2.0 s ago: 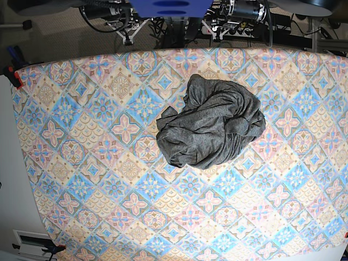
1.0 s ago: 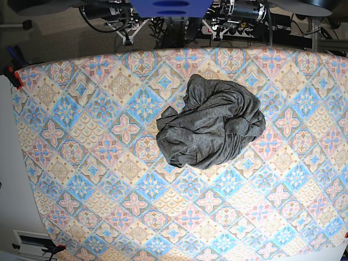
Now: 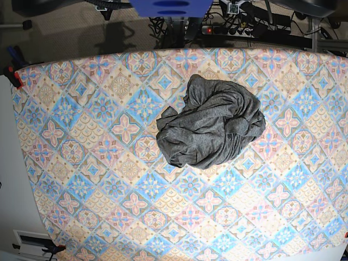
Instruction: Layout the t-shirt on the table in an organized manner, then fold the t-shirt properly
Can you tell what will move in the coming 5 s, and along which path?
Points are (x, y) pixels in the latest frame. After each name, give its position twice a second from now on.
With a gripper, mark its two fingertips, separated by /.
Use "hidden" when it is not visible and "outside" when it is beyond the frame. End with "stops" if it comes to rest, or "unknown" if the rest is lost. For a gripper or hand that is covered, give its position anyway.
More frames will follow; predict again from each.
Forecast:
grey t-shirt: (210, 123) (210, 123) (210, 123) (210, 123) (210, 123) (210, 123) (210, 123) (210, 123) (210, 123) (184, 135) (167, 136)
robot's left gripper: (236, 13)/(236, 13) (238, 26)/(237, 26) (245, 45)/(244, 45) (259, 82)/(257, 82) (275, 88)/(268, 88) (277, 89)/(268, 88) (277, 88)/(268, 88) (276, 88)/(267, 88) (276, 88)/(267, 88) (276, 88)/(267, 88) (261, 88)/(252, 88)
robot's right gripper: (107, 8)/(107, 8) (96, 19)/(96, 19) (91, 39)/(91, 39) (101, 55)/(86, 57) (147, 86)/(131, 92) (167, 134)/(152, 142) (186, 109)/(173, 119) (186, 97)/(174, 107) (180, 103)/(179, 103) (103, 146)/(102, 146) (60, 133)/(59, 132)

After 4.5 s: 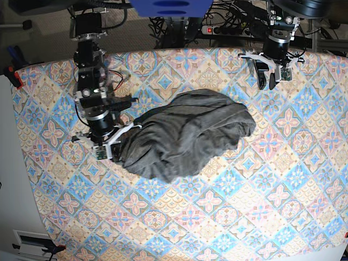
grey t-shirt: (184, 135) (167, 136) (150, 136) (143, 136) (143, 136) (143, 138) (142, 146) (152, 152) (172, 152) (189, 142) (191, 132)
robot's left gripper: (276, 88)/(267, 88) (261, 88)/(252, 88) (223, 117)/(214, 114) (211, 127)/(199, 120) (200, 120)/(189, 110) (188, 124)/(187, 123) (213, 181)/(212, 181) (283, 220)/(282, 220) (320, 186)/(319, 187) (345, 147)/(344, 147) (327, 131)/(322, 132)
robot's right gripper: (103, 146)/(102, 146) (60, 133)/(59, 132) (70, 130)/(69, 130) (71, 129)/(71, 129) (72, 127)/(71, 127) (72, 127)/(71, 127) (56, 154)/(55, 154) (44, 182)/(43, 182) (126, 147)/(125, 147) (180, 100)/(179, 101) (202, 71)/(193, 79)

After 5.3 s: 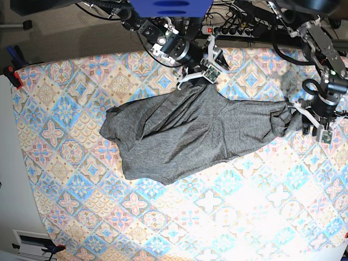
grey t-shirt: (190, 132) (192, 132) (192, 132) (192, 132) (194, 132) (198, 132) (206, 129) (214, 126) stops
robot's left gripper: (317, 137)/(309, 136) (254, 179)/(246, 174) (215, 177)/(206, 170) (207, 165)/(198, 161) (227, 153)/(227, 153) (278, 147)/(278, 147) (303, 134)/(303, 134) (341, 116)/(341, 116) (334, 127)/(334, 127) (307, 148)/(307, 148) (293, 146)/(293, 146)
robot's right gripper: (209, 70)/(199, 81) (201, 70)/(191, 81) (189, 77)/(179, 87) (189, 77)/(179, 87) (184, 85)/(173, 95) (184, 79)/(172, 89) (185, 75)/(174, 84) (185, 75)/(174, 84) (169, 88)/(156, 94) (146, 101)/(132, 105) (144, 123)/(130, 126)

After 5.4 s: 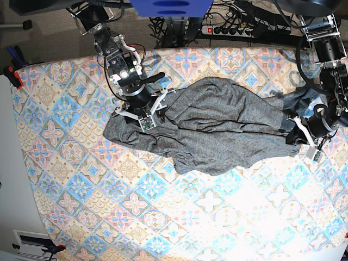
grey t-shirt: (214, 126) (214, 126) (214, 126) (214, 127) (214, 129) (214, 129) (215, 130) (215, 130) (212, 136) (206, 134) (202, 131)
robot's left gripper: (293, 145)/(293, 145) (293, 145)/(293, 145) (292, 137)/(292, 137) (292, 137)/(292, 137) (291, 134)/(291, 134) (291, 134)/(291, 134) (291, 131)/(291, 131) (291, 131)/(291, 131) (291, 131)/(291, 131) (290, 129)/(290, 129) (285, 132)/(282, 132)
robot's right gripper: (144, 117)/(130, 121) (162, 105)/(149, 111) (156, 115)/(143, 120) (153, 110)/(140, 114) (146, 131)/(146, 131) (136, 124)/(136, 124) (143, 121)/(130, 124) (139, 119)/(127, 122) (125, 131)/(124, 131) (102, 99)/(102, 99) (103, 93)/(102, 93)

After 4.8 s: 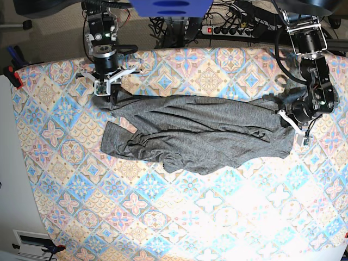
grey t-shirt: (202, 132) (203, 130) (203, 130) (203, 130) (203, 130) (202, 130) (200, 130) (200, 130) (200, 130) (200, 130) (196, 140)
robot's left gripper: (289, 127)/(289, 127) (296, 144)/(292, 144) (314, 133)/(304, 137) (297, 141)/(286, 141) (276, 138)/(276, 138) (260, 134)/(260, 134) (292, 155)/(292, 154) (295, 142)/(280, 138) (283, 123)/(267, 121) (265, 129)/(263, 129) (291, 174)/(289, 174)
robot's right gripper: (101, 93)/(101, 93) (103, 91)/(102, 91) (103, 92)/(102, 92) (103, 92)/(102, 92) (103, 92)/(102, 92) (102, 92)/(102, 92) (102, 92)/(101, 92) (103, 92)/(102, 92) (102, 92)/(101, 92) (102, 92)/(101, 92) (93, 97)/(93, 97)

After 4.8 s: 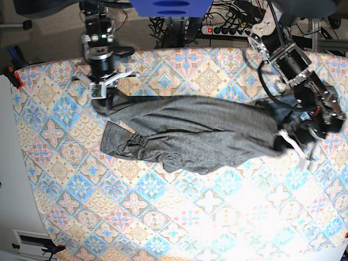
grey t-shirt: (200, 131) (190, 152) (174, 181) (174, 205) (175, 220) (174, 226) (172, 227) (173, 219) (181, 179) (184, 146) (185, 127)
robot's left gripper: (280, 147)/(279, 146) (299, 199)/(297, 199) (292, 249)/(290, 249) outside outside outside outside outside (266, 149)/(264, 149) (254, 89)/(252, 89) (261, 65)/(259, 65)
robot's right gripper: (96, 97)/(96, 96) (75, 118)/(74, 118) (56, 190)/(55, 190) (44, 227)/(43, 227) (46, 253)/(46, 252) outside outside outside (80, 148)/(79, 148) (102, 105)/(101, 105) (88, 84)/(87, 84)

